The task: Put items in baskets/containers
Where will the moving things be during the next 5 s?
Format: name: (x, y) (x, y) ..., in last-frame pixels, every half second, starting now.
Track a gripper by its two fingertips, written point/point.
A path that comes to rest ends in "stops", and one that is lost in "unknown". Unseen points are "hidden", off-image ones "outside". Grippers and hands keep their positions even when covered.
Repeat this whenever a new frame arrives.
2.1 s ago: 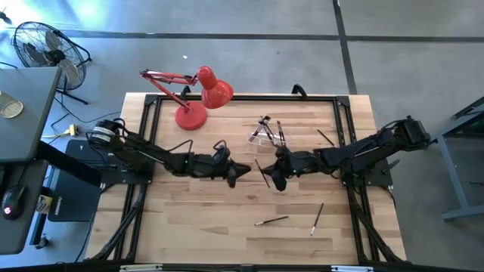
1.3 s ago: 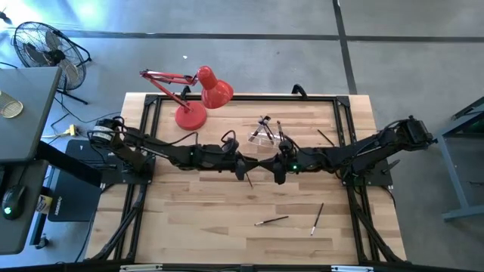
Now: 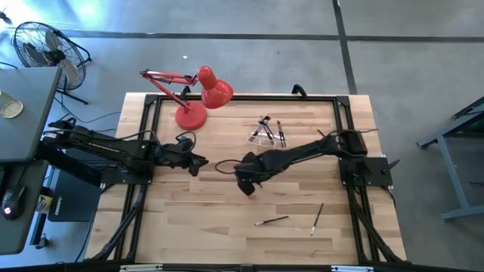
thin black makeup brush: (253, 174) (253, 174) (253, 174) hidden hidden hidden hidden hidden (271, 137) (278, 132) (284, 128)
robot's left gripper: (206, 159)/(208, 161) (206, 161)/(208, 164) (206, 162)/(208, 165) (206, 162)/(208, 165) (204, 162)/(207, 165) (205, 161)/(207, 164) (213, 157)/(215, 159) (214, 157)/(216, 159) (213, 155)/(215, 157) (212, 147)/(214, 148) (211, 144)/(213, 145)
robot's right gripper: (257, 175)/(257, 175) (253, 174)/(253, 174) (252, 176)/(256, 173) (256, 184)/(256, 184) (249, 182)/(249, 181) (249, 180)/(249, 180) (246, 166)/(246, 166) (258, 157)/(258, 157) (271, 146)/(271, 146) (286, 130)/(286, 130) (285, 131)/(285, 131)

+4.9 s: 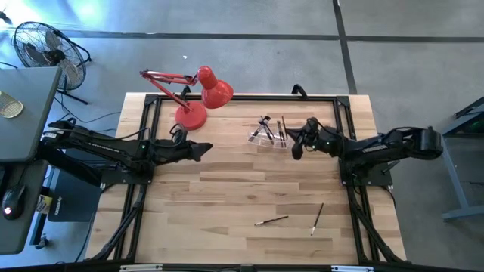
robot's left gripper: (211, 144)/(213, 145) (211, 143)/(213, 144) (212, 144)/(214, 146) (212, 145)/(214, 147) (214, 151)/(215, 154) (229, 177)/(230, 184) (249, 205)/(250, 211) (254, 220)/(254, 223) (256, 224)/(256, 224) (258, 227)/(258, 227) (259, 220)/(259, 220)
robot's right gripper: (285, 130)/(285, 130) (285, 134)/(285, 133) (282, 129)/(285, 126) (299, 119)/(299, 118) (297, 143)/(297, 143) (290, 182)/(290, 182) (290, 205)/(290, 205) (292, 209)/(292, 208) (290, 206)/(290, 206) stops

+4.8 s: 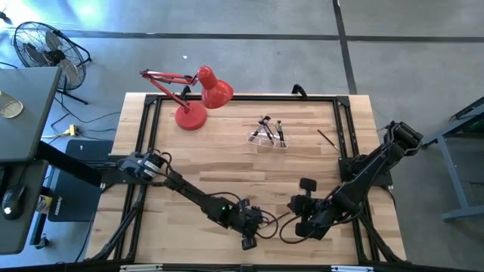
robot's right gripper: (289, 207)/(289, 206) (288, 207)/(288, 206) (287, 208)/(288, 207) (287, 208)/(287, 208) (286, 210)/(286, 209) (286, 210)/(286, 209) (286, 210)/(286, 209) (285, 224)/(284, 222) (278, 226)/(276, 218) (285, 221)/(284, 218) (285, 222)/(285, 221)

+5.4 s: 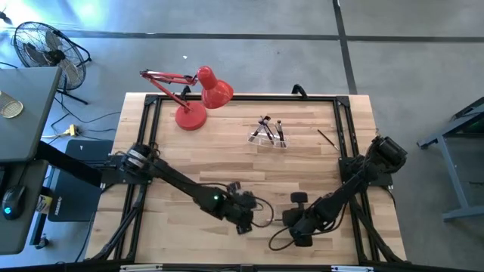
black makeup brush with silver ferrule: (285, 220) (279, 206) (268, 183) (264, 172) (266, 172) (267, 170) (266, 169) (265, 165) (265, 161) (262, 146) (260, 133)
robot's left gripper: (251, 206)/(252, 209) (222, 193)/(224, 195) (259, 181)/(260, 183) (262, 173)/(262, 176) (267, 168)/(267, 170) (270, 167)/(270, 170) (270, 164)/(270, 166) (270, 164)/(270, 165) (271, 156)/(270, 157) (270, 146)/(270, 146) (263, 121)/(264, 121)
robot's right gripper: (290, 220)/(290, 220) (282, 210)/(282, 210) (269, 189)/(269, 189) (265, 182)/(265, 181) (265, 179)/(265, 178) (265, 178)/(265, 178) (264, 176)/(264, 176) (264, 176)/(264, 175) (266, 169)/(268, 166) (279, 163)/(280, 162) (287, 158)/(287, 157)

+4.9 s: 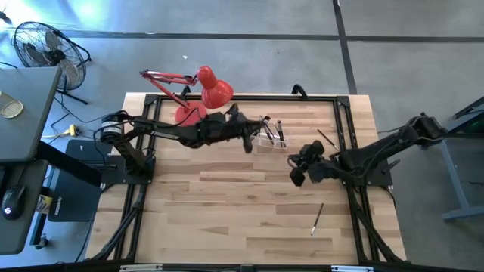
white-tipped makeup brush: (318, 219) (318, 219) (318, 219) (318, 219) (318, 219) (318, 219) (318, 219) (318, 219) (317, 219) (310, 217) (283, 198)
robot's left gripper: (264, 123)/(265, 124) (260, 119)/(260, 120) (257, 118)/(261, 123) (269, 113)/(274, 120) (255, 153)/(255, 154) (246, 178)/(246, 178) (246, 179)/(246, 179) stops
robot's right gripper: (289, 157)/(289, 157) (286, 161)/(286, 161) (286, 157)/(286, 157) (286, 154)/(286, 154) (280, 153)/(280, 153) (311, 179)/(311, 179) (323, 201)/(325, 201) (314, 212)/(320, 212) (317, 219)/(322, 219) (311, 215)/(311, 215) (280, 194)/(280, 194)

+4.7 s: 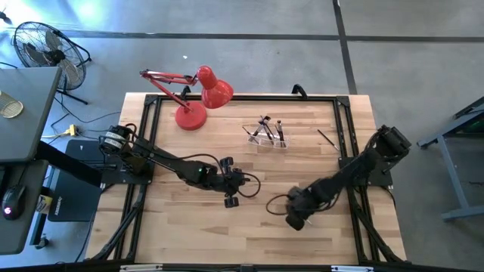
white-tipped makeup brush: (301, 212) (271, 189) (266, 186) stops
robot's left gripper: (244, 182)/(244, 182) (243, 182)/(243, 182) (240, 181)/(240, 181) (241, 181)/(241, 181) (244, 181)/(244, 181) (247, 178)/(247, 178) (247, 179)/(247, 179) (247, 179)/(247, 179) (251, 178)/(251, 179) (253, 172)/(250, 180) (260, 174)/(256, 180)
robot's right gripper: (299, 208)/(299, 208) (273, 189)/(273, 189) (268, 185)/(268, 185) (275, 184)/(275, 184) (281, 190)/(281, 190) (277, 198)/(277, 198) (278, 199)/(278, 199) stops

